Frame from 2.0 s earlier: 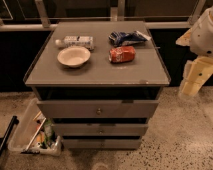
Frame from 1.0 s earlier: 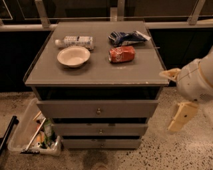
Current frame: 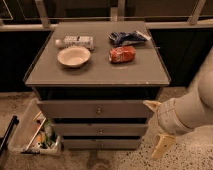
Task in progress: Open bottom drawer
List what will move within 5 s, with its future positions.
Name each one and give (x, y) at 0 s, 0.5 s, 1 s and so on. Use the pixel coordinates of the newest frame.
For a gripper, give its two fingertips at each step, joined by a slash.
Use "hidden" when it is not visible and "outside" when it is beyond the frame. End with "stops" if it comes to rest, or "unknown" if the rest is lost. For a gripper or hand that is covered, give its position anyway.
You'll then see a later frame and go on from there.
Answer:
robot gripper with yellow fingers: (144, 102)/(152, 158) (140, 109)/(145, 162) (137, 118)/(140, 167) (137, 123)/(138, 167) (137, 124)/(138, 167) (132, 126)/(132, 166) (127, 129)/(128, 168) (128, 132)/(127, 169) (131, 133)/(128, 169) (131, 132)/(129, 167) (130, 132)/(127, 166)

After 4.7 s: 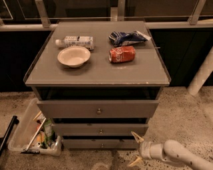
robot gripper with yellow fingers: (131, 132)/(129, 166) (129, 133)/(126, 166) (126, 134)/(124, 167) (126, 137)/(124, 169) (126, 138)/(124, 169) (126, 137)/(124, 167) (126, 136)/(124, 164) (125, 136)/(124, 164) (125, 136)/(124, 163) (125, 136)/(124, 162) (125, 136)/(123, 160)

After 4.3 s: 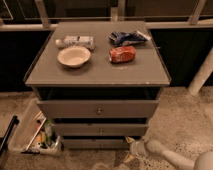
robot gripper with yellow fingers: (125, 136)/(124, 162) (125, 136)/(124, 160) (125, 136)/(123, 158) (125, 137)/(123, 155) (124, 138)/(122, 150) (123, 138)/(122, 146) (123, 141)/(123, 149) (124, 141)/(124, 149) (124, 141)/(124, 149) (125, 140)/(125, 156) (126, 139)/(125, 163)

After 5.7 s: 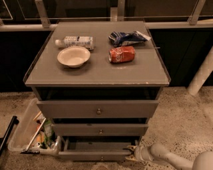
grey drawer with metal knob: (101, 149) (101, 151) (101, 151) (101, 151) (101, 151) (100, 153) (101, 154) stops
robot gripper with yellow fingers: (127, 147)/(125, 158) (127, 150)/(126, 160) (128, 151)/(126, 162) (128, 151)/(127, 163) (128, 150)/(127, 164) (128, 151)/(129, 169) (128, 157)/(128, 168) (128, 159)/(128, 169) (128, 160)/(128, 169) (128, 160)/(128, 169) (130, 156)/(129, 169)

